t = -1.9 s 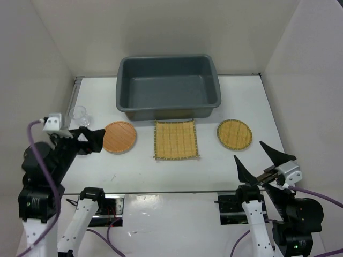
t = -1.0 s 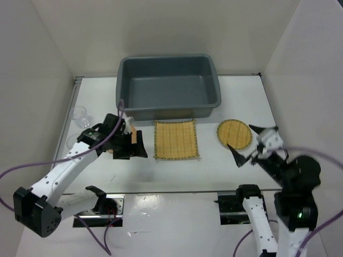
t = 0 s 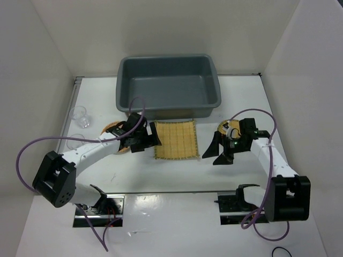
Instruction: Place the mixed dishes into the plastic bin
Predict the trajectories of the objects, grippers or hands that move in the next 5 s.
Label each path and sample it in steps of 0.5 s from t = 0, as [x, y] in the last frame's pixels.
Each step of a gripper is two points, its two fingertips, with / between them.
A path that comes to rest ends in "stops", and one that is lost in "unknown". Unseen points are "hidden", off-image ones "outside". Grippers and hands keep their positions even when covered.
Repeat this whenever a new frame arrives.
square woven bamboo tray: [176, 140] [176, 140] [176, 140] [181, 138] [182, 138] [183, 117] [182, 72] [179, 73] [179, 83] [177, 88] [176, 92]
robot's left gripper: [145, 149]/[160, 144] [142, 150]/[157, 144] [151, 146]/[164, 140] [162, 146]/[167, 144] [163, 150]/[163, 150] [159, 135]/[160, 135] [130, 149]/[130, 149] [134, 150]/[134, 150] [138, 141]/[138, 141] [135, 139]/[136, 139] [134, 139]/[135, 138]
robot's right gripper: [203, 156]/[213, 163] [200, 146]/[209, 154] [189, 142]/[198, 150] [187, 146]/[191, 150] [189, 148]/[190, 149] [193, 132]/[194, 133] [189, 85]/[189, 86] [185, 85]/[186, 86] [185, 95]/[186, 95] [186, 97]/[190, 99] [188, 98]/[197, 100]

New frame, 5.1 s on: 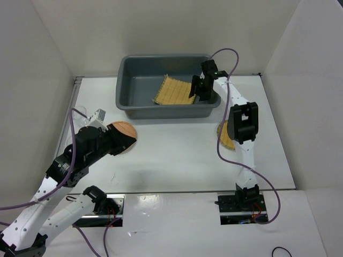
round yellow bamboo plate: [234, 134] [234, 134] [234, 134] [234, 134] [234, 134] [233, 134] [225, 127] [224, 124] [223, 120] [224, 118] [229, 110]
robot's left gripper: [134, 139]/[135, 139] [131, 143]/[134, 141] [134, 146]/[138, 143] [134, 147]/[138, 144] [132, 149]/[137, 145] [130, 149]/[135, 145] [129, 150]/[133, 146] [128, 150]/[133, 146] [128, 152]/[132, 148] stops
robot's right gripper: [189, 98]/[199, 100] [207, 72]/[219, 77] [236, 121]/[241, 133] [243, 123]/[251, 134] [245, 131]/[255, 142] [240, 137]/[249, 147] [235, 137]/[236, 139] [233, 133]/[234, 135] [231, 124]/[232, 128] [229, 121]/[230, 122] [244, 123]/[244, 124]

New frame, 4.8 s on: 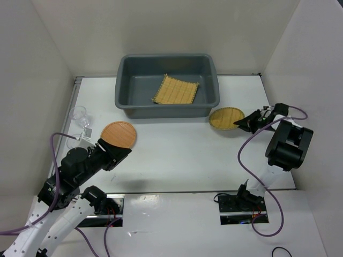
round yellow bamboo plate: [227, 118] [233, 99] [201, 78] [178, 79] [180, 82] [183, 85] [184, 88] stops
robot's left gripper: [127, 153]/[131, 149] [127, 153]/[131, 149] [127, 152]/[131, 147] [124, 152]/[129, 147] [125, 150]/[130, 144] [125, 149]/[130, 144] [125, 135]/[134, 128] [121, 138]/[130, 124] [118, 157]/[120, 140] [119, 167]/[120, 150] [122, 153]/[124, 140]
robot's right gripper: [235, 123]/[235, 124] [247, 112]/[247, 113] [212, 78]/[212, 79] [184, 84]/[184, 84] [191, 84]/[192, 84] [192, 86]/[195, 86] [194, 89]/[199, 89] [200, 80]/[209, 80] [204, 67]/[213, 67] [195, 86]/[204, 87] [200, 84]/[208, 85]

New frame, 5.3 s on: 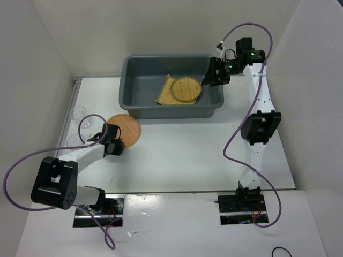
round orange wicker plate: [123, 131] [133, 133] [137, 134] [138, 131] [136, 125] [149, 103] [180, 79] [185, 86] stops
robot's left gripper: [123, 147]/[123, 147] [127, 150]/[127, 150] [129, 150]/[133, 135] [134, 141]/[134, 141] [131, 141]/[131, 141] [136, 101]/[136, 101] [173, 82]/[173, 82] [175, 91]/[175, 91] [173, 94]/[179, 86] [129, 63]/[146, 55] [82, 129]/[98, 119]
robot's right gripper: [202, 84]/[210, 85] [203, 83]/[211, 84] [203, 86]/[210, 88] [203, 88]/[210, 90] [205, 89]/[212, 91] [208, 84]/[214, 87] [217, 78]/[223, 80] [226, 74]/[233, 76] [225, 75]/[233, 78] [204, 81]/[216, 78] [204, 86]/[217, 81]

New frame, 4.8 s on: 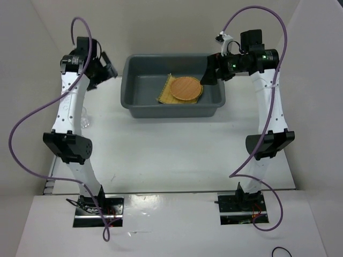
clear plastic cup: [80, 117] [80, 117] [80, 117] [84, 113] [94, 94] [133, 56] [145, 71] [146, 85] stops
robot's left gripper: [97, 87]/[114, 77] [81, 119]/[97, 110] [81, 109]/[96, 102] [87, 108]/[94, 104] [95, 95]/[95, 95] [130, 35]/[130, 35] [152, 74]/[152, 74] [150, 83]/[150, 83] [136, 70]/[149, 68] [55, 110]/[65, 93] [66, 145]/[73, 128]
robot's right gripper: [201, 83]/[213, 77] [206, 92]/[219, 86] [208, 98]/[222, 92] [208, 99]/[222, 94] [207, 98]/[221, 93] [208, 97]/[221, 91] [209, 96]/[223, 90] [211, 99]/[226, 92] [211, 99]/[226, 92] [209, 94]/[222, 87] [206, 94]/[219, 87]

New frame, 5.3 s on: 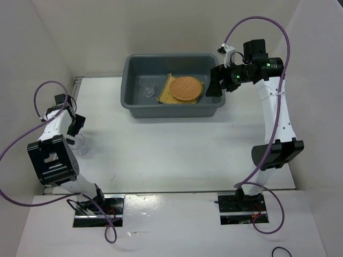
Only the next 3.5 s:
clear plastic cup: [78, 145] [78, 142] [87, 80] hidden [140, 93] [139, 96] stops
robot's left gripper: [73, 143]/[80, 128] [82, 136]/[82, 135] [87, 78]/[87, 77] [160, 88]/[161, 89] [144, 95]/[145, 95] [144, 97]/[146, 98] [138, 79]/[154, 81] [120, 68]/[140, 64]
robot's right gripper: [206, 95]/[219, 88] [206, 96]/[218, 90] [206, 96]/[218, 90] [206, 96]/[218, 90] [205, 96]/[218, 90] [205, 98]/[218, 92] [207, 95]/[221, 89] [223, 89]/[242, 86]

